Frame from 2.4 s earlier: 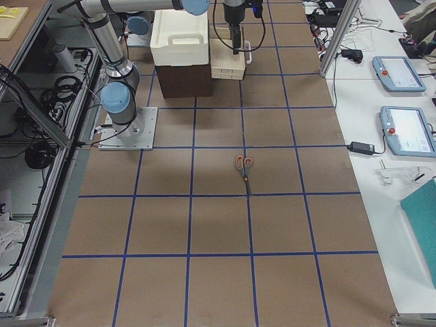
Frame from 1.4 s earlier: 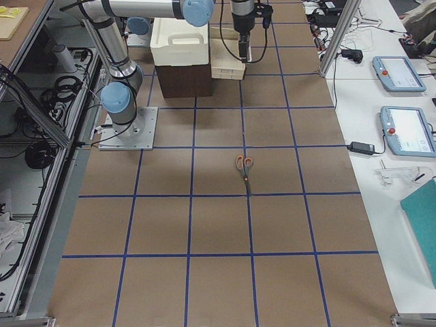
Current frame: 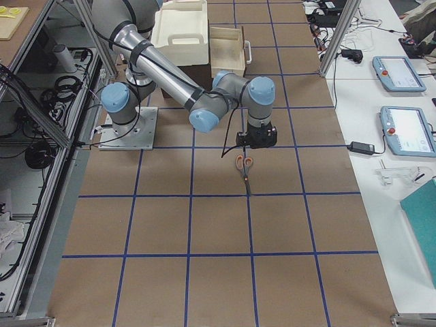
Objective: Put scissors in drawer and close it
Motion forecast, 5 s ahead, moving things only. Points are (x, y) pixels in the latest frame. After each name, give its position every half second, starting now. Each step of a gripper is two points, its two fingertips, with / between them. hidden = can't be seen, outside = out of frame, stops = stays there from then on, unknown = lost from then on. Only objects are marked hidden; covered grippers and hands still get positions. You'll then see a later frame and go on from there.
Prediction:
robot's right gripper: (266, 147)/(245, 150) (259, 160)/(239, 162) (255, 167)/(235, 169) (252, 172)/(232, 171) (247, 175)/(230, 174) (243, 176)/(236, 176) (243, 173)/(241, 173) (245, 169)/(244, 169) (250, 169)/(240, 171) (256, 169)/(237, 173) (257, 171)/(239, 173)

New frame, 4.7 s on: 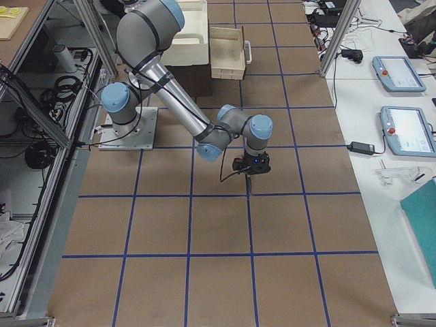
orange-handled scissors: (248, 171) (248, 171) (248, 171) (249, 168) (251, 161) (253, 154) (250, 119) (246, 84) (243, 48) (242, 44) (240, 43)
robot's right gripper: (258, 171)/(239, 173) (256, 171)/(239, 172) (253, 171)/(242, 172) (251, 171)/(244, 172) (251, 170)/(245, 171) (256, 156)/(249, 157) (263, 113)/(256, 115) (257, 70)/(250, 72) (245, 46)/(239, 48) (245, 44)/(239, 45) (243, 44)/(237, 45)

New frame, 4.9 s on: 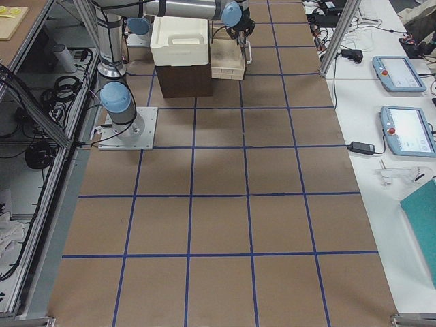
orange-handled scissors: (241, 43) (236, 44) (231, 45) (228, 47) (226, 49) (225, 50) (225, 52) stops
robot's left gripper: outside outside outside outside outside outside outside outside outside outside/(236, 2) (248, 21)/(252, 32)
robot's right gripper: (244, 44)/(238, 45) (238, 45)/(232, 45) (234, 47)/(228, 47) (231, 49)/(225, 49) (229, 51)/(223, 50) (229, 54)/(223, 54) (229, 54)/(219, 53) (237, 47)/(220, 47) (245, 46)/(228, 49) (249, 50)/(234, 59) (243, 45)/(234, 57)

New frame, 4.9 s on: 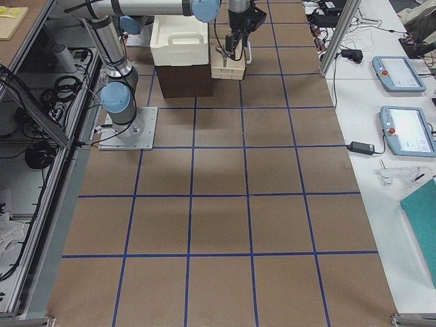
orange-handled scissors: (224, 54) (224, 54) (224, 54) (218, 52) (210, 50) (205, 49) hidden hidden hidden hidden hidden
light wooden drawer with white handle: (228, 53) (228, 53) (228, 53) (222, 51) (215, 49) (209, 48) (206, 49) (203, 51) (199, 52) stops
robot's left gripper: (246, 15)/(249, 25) (255, 41)/(258, 52) (252, 51)/(254, 62) (244, 48)/(247, 60) (234, 42)/(237, 54) (228, 40)/(230, 52) (233, 44)/(236, 55) (229, 43)/(232, 54) (219, 41)/(221, 52) (217, 41)/(220, 53) (233, 38)/(236, 48)
robot's right gripper: (244, 47)/(234, 58) (240, 41)/(238, 53) (238, 35)/(238, 47) (234, 38)/(235, 51) (233, 39)/(234, 51) (232, 38)/(233, 50) (230, 37)/(231, 49) (220, 26)/(221, 38) (212, 27)/(213, 40) (232, 30)/(234, 43) (233, 28)/(235, 41)

